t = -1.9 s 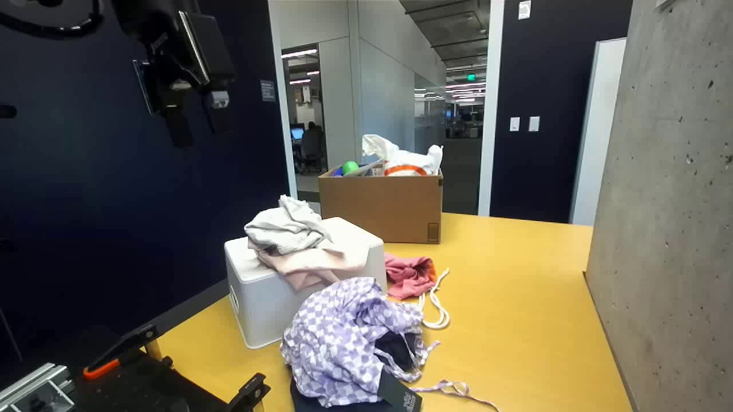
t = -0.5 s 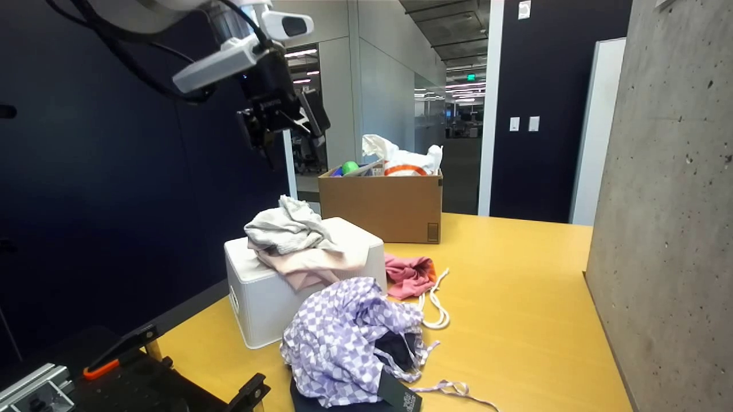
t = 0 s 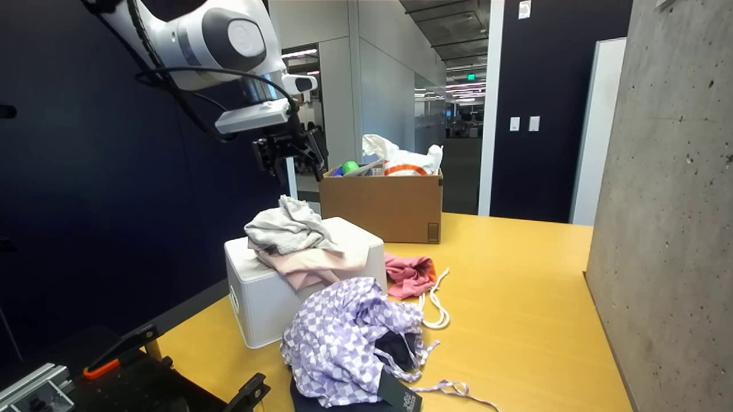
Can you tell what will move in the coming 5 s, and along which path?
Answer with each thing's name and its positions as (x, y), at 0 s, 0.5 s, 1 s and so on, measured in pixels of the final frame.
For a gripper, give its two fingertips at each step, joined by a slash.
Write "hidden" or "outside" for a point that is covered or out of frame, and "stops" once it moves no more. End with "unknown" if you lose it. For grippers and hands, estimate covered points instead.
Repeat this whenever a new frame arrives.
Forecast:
light grey towel: (290, 228) (290, 230) (286, 231) (286, 235) (285, 238) (288, 236) (300, 225) (309, 220) (308, 231) stops
gripper: (320, 179)/(285, 183) (321, 201)/(290, 203) (307, 212)/(277, 211) (297, 217)/(267, 214) (293, 227)/(267, 224) (291, 230)/(281, 229) (299, 207)/(294, 207) (306, 199)/(301, 199) (314, 197)/(297, 198) (316, 208)/(291, 209) (313, 223)/(292, 223)

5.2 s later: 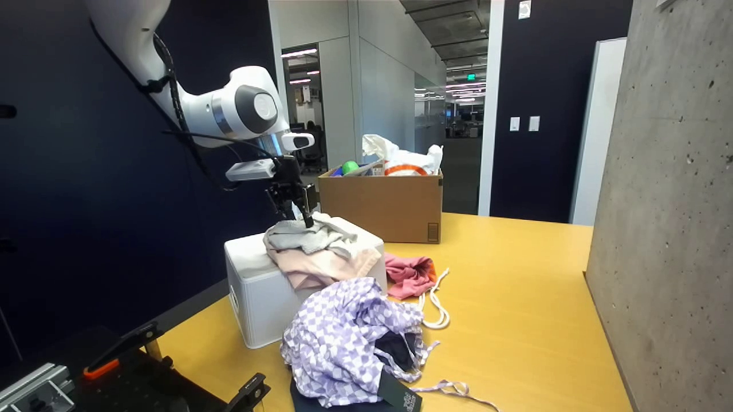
light grey towel: (310, 236) (310, 231) (326, 214) (326, 200) (306, 173) (306, 182) (315, 207) (314, 218) (312, 223) stops
peach towel: (321, 259) (321, 258) (321, 249) (320, 239) (310, 220) (284, 215) (278, 228) (276, 233) stops
gripper: (311, 225)/(295, 225) (307, 220)/(304, 220) (321, 181)/(318, 181) (317, 162)/(314, 163) (280, 128)/(277, 129) (285, 138)/(283, 139) (307, 181)/(305, 182) (305, 196)/(297, 198) (326, 173)/(306, 175) (336, 195)/(314, 190) (331, 210)/(312, 203)

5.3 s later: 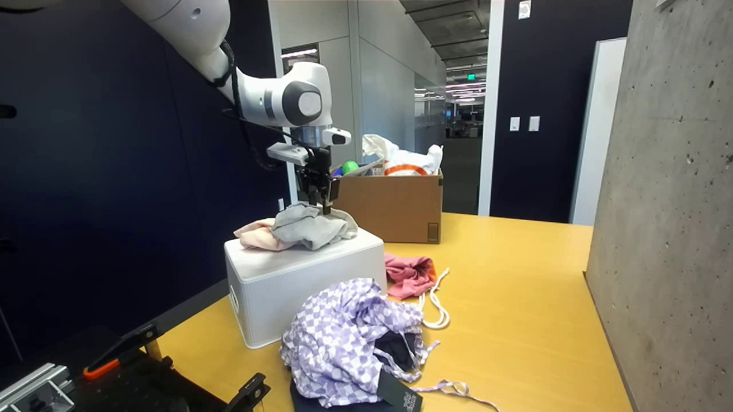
light grey towel: (314, 227) (315, 226) (322, 220) (345, 210) (358, 207) (361, 198) (366, 195) (366, 232) (357, 262) (352, 284) (354, 297)
peach towel: (274, 233) (274, 233) (274, 234) (280, 236) (283, 237) (288, 238) (293, 239) stops
gripper: (328, 213)/(314, 208) (321, 212)/(320, 212) (328, 184)/(327, 184) (351, 142)/(350, 141) (359, 135)/(358, 135) (361, 122)/(360, 122) (365, 90)/(364, 90) (357, 146)/(356, 146) (336, 190)/(335, 189) (330, 242)/(329, 241) (340, 289)/(339, 289)

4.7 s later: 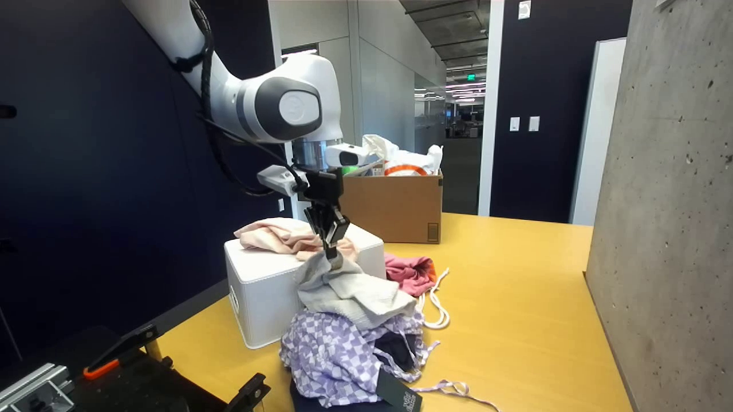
light grey towel: (352, 291) (357, 300) (366, 307) (366, 307) stops
gripper: (332, 256)/(331, 256) (352, 303)/(352, 303) (367, 329)/(366, 328) (376, 323)/(363, 317) (373, 286)/(350, 277) (340, 250)/(315, 248) (324, 244)/(298, 249) (326, 242)/(300, 248) (328, 246)/(303, 253) (324, 252)/(308, 256) (317, 254)/(315, 254)

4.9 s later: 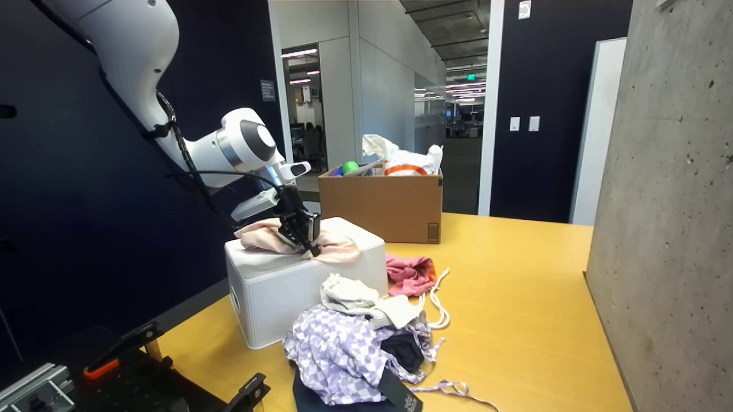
peach towel: (297, 240) (295, 238) (298, 224) (320, 216) (373, 218) (400, 227) (353, 220) (332, 238) (333, 250) stops
gripper: (318, 254)/(315, 254) (316, 237)/(315, 238) (316, 194)/(315, 195) (346, 165)/(345, 166) (401, 150)/(400, 150) (400, 120)/(400, 121) (302, 111)/(301, 111) (277, 131)/(269, 135) (304, 147)/(283, 155) (333, 170)/(303, 172) (359, 195)/(323, 196)

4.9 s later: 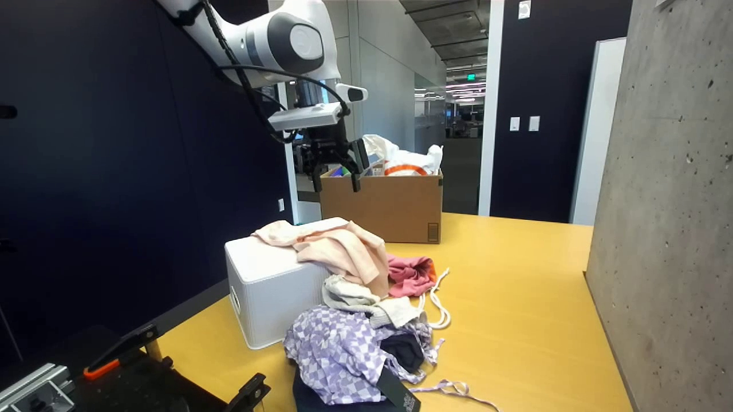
peach towel: (333, 250) (333, 250) (333, 250) (333, 251) (333, 251) (333, 251) (334, 249) (330, 242) (312, 241) (305, 246) (301, 250)
gripper: (356, 190)/(321, 191) (368, 229)/(332, 234) (365, 238)/(331, 248) (370, 231)/(338, 245) (370, 236)/(349, 245) (360, 241)/(358, 242) (351, 227)/(350, 227) (283, 190)/(282, 191) (232, 180)/(232, 180) (227, 189)/(226, 189) (233, 195)/(217, 193)

